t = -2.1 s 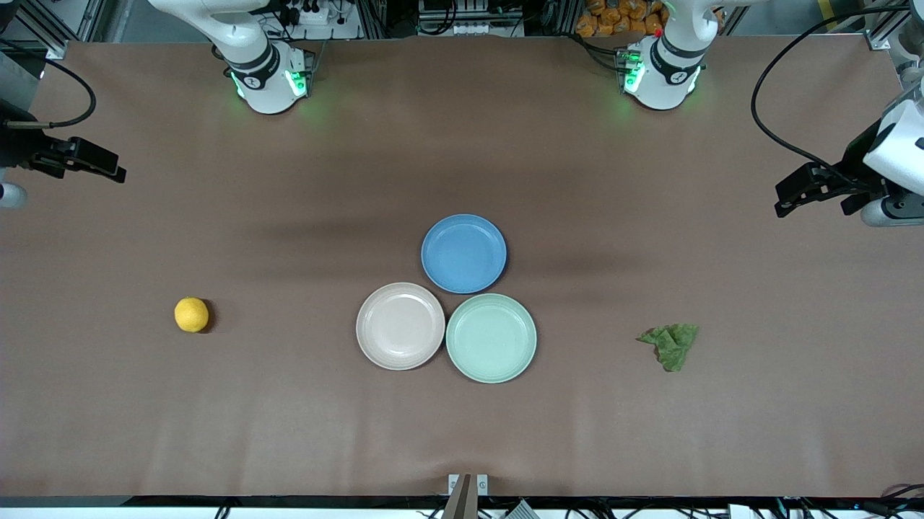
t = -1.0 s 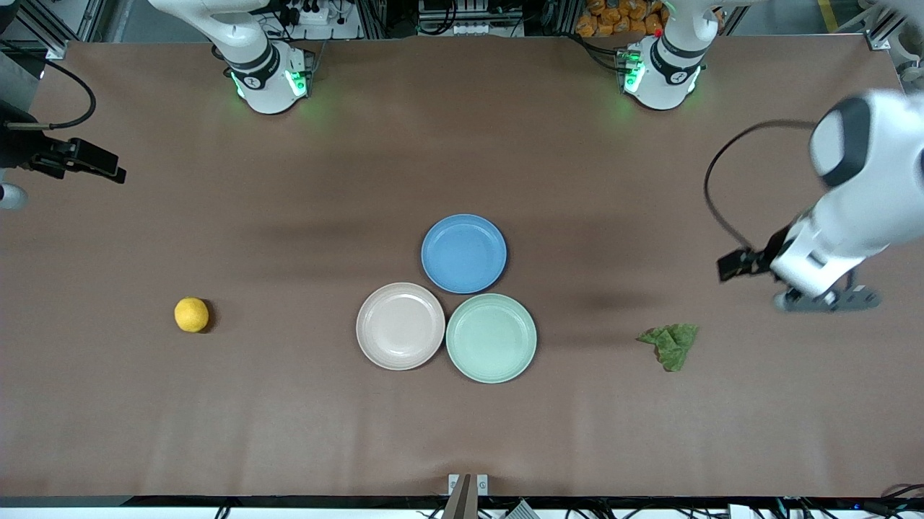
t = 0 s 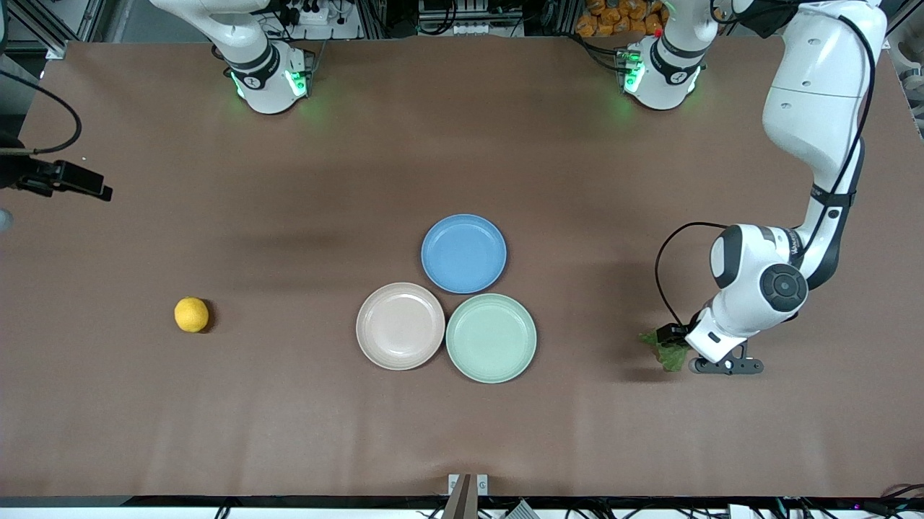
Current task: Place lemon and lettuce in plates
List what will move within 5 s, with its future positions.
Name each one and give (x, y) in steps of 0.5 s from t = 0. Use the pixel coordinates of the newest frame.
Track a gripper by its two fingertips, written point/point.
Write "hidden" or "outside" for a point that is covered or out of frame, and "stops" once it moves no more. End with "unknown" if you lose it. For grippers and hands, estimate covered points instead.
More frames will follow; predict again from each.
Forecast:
yellow lemon: (191, 314) (191, 314) (191, 314) (191, 314) (191, 314) (191, 314) (191, 314) (191, 315) (193, 318) (195, 321) (234, 325)
green lettuce leaf: (670, 345) (668, 349) (665, 354) (663, 359) (585, 336) (523, 318) (503, 324) (496, 330) stops
robot's left gripper: (664, 343)/(703, 344) (664, 342)/(687, 343) (673, 345)/(675, 346) (664, 356)/(665, 356) (586, 336)/(588, 336) (524, 311)/(526, 310) (502, 314)/(504, 314) (487, 324)/(516, 321) (532, 336)/(574, 326) (641, 313)/(691, 307) (714, 254)/(773, 255)
robot's right gripper: (55, 192)/(109, 196) (92, 240)/(140, 243) (121, 277)/(166, 276) (140, 294)/(182, 292) (157, 311)/(195, 308) (168, 314)/(205, 311) (174, 316)/(210, 313) (182, 316)/(208, 315) (186, 317)/(211, 317) (187, 320)/(212, 319) (228, 323)/(254, 326)

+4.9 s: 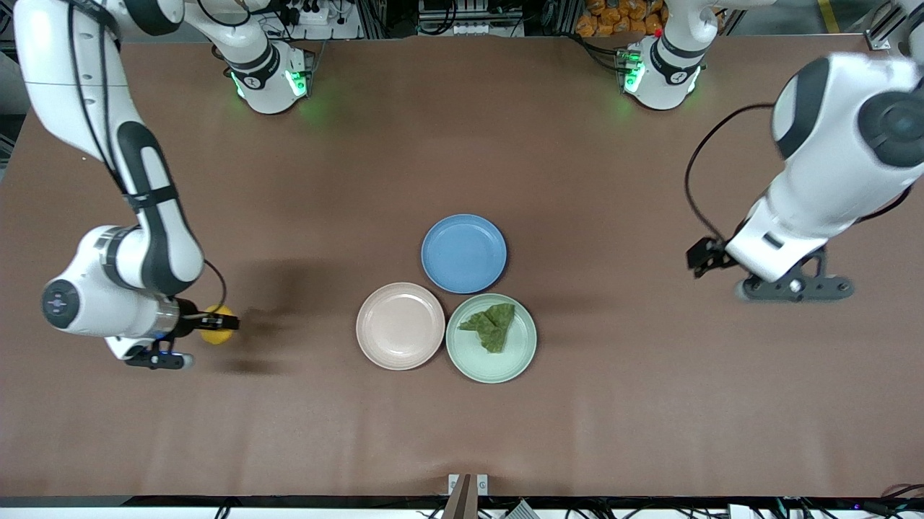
yellow lemon: (217, 326) (278, 324) (333, 313) (369, 313) (394, 315) stops
robot's left gripper: (698, 272)/(755, 272) (740, 221)/(802, 223) (740, 212)/(799, 213) (739, 205)/(799, 206) (739, 209)/(798, 210) (743, 209)/(803, 210) (745, 209)/(805, 210) (745, 203)/(805, 204) (746, 197)/(806, 198) stops
robot's right gripper: (212, 323)/(238, 325) (271, 321)/(297, 326) (324, 308)/(350, 314) (363, 307)/(388, 315) (388, 311)/(412, 319) (387, 313)/(415, 322) (380, 314)/(414, 325) (354, 316)/(388, 330) (308, 316)/(343, 330) (262, 315)/(303, 324) (201, 312)/(243, 317)

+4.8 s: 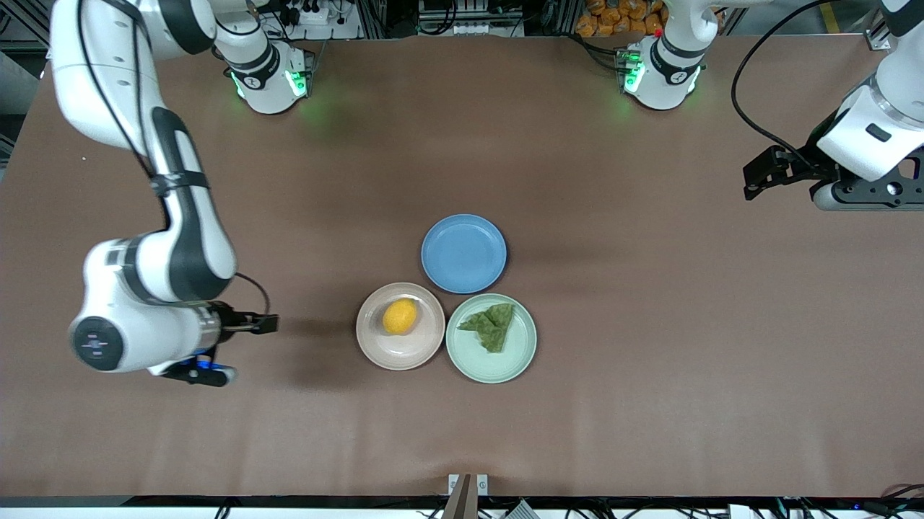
robot's right gripper: (234, 312)/(275, 319) (174, 309)/(219, 315) (120, 293)/(169, 298) (68, 248)/(123, 251) (45, 205)/(103, 208) (60, 197)/(117, 198) stops

